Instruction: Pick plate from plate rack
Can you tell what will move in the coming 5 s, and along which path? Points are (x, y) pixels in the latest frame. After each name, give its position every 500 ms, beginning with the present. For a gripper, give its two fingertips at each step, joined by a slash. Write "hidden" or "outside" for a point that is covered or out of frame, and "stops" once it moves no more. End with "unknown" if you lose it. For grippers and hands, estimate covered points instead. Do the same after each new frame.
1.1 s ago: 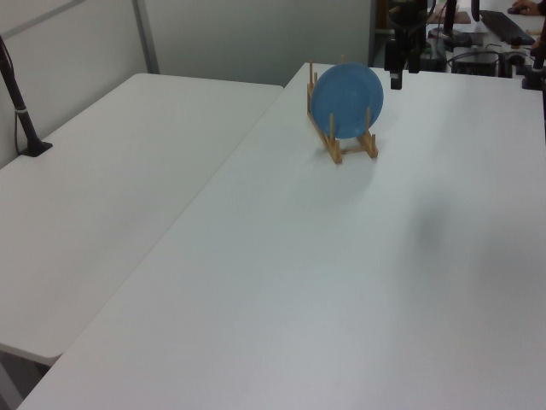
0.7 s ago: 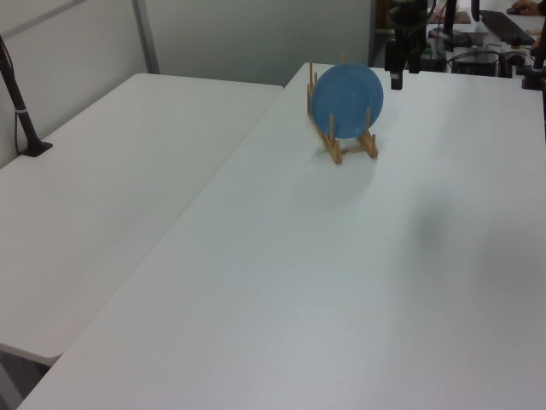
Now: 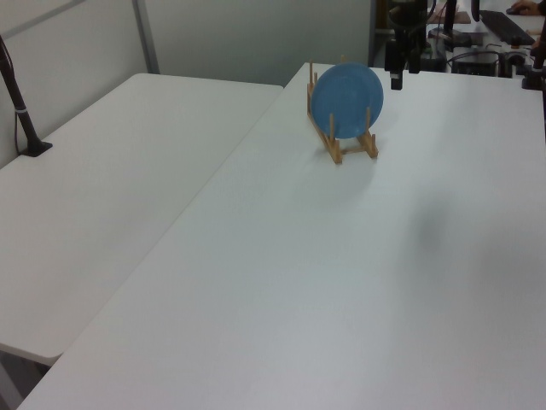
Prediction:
blue plate: (347, 101) (347, 101) (347, 101) (347, 101) (347, 101) (347, 101) (347, 101) (345, 99) (342, 97) (339, 85) (336, 53)
gripper: (413, 74)/(397, 89) (414, 72)/(397, 88) (402, 54)/(385, 72) (380, 35)/(367, 57) (370, 24)/(364, 47) (356, 51)/(351, 72) (347, 59)/(346, 75) (348, 58)/(348, 65) (348, 60)/(348, 63) (346, 49)/(346, 51) (345, 12)/(345, 15)

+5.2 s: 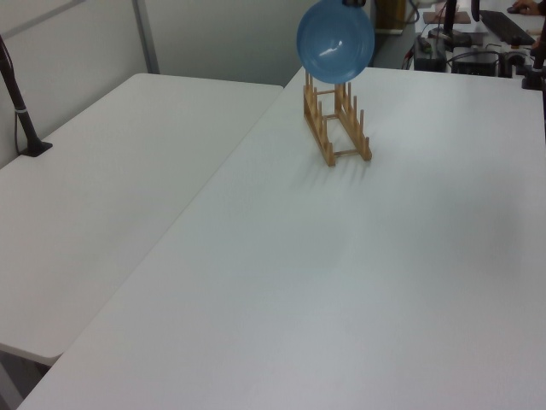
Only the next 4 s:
blue plate: (335, 40) (350, 68) (372, 133) (390, 183) (401, 210) (400, 210) (398, 204) stops
gripper: (347, 2)/(347, 5) (362, 37)/(362, 39) (383, 105)/(382, 106) (388, 165)/(388, 166) (397, 180)/(397, 181) (400, 186)/(400, 188) (401, 179)/(402, 190) (392, 141)/(391, 159) (419, 85)/(412, 103)

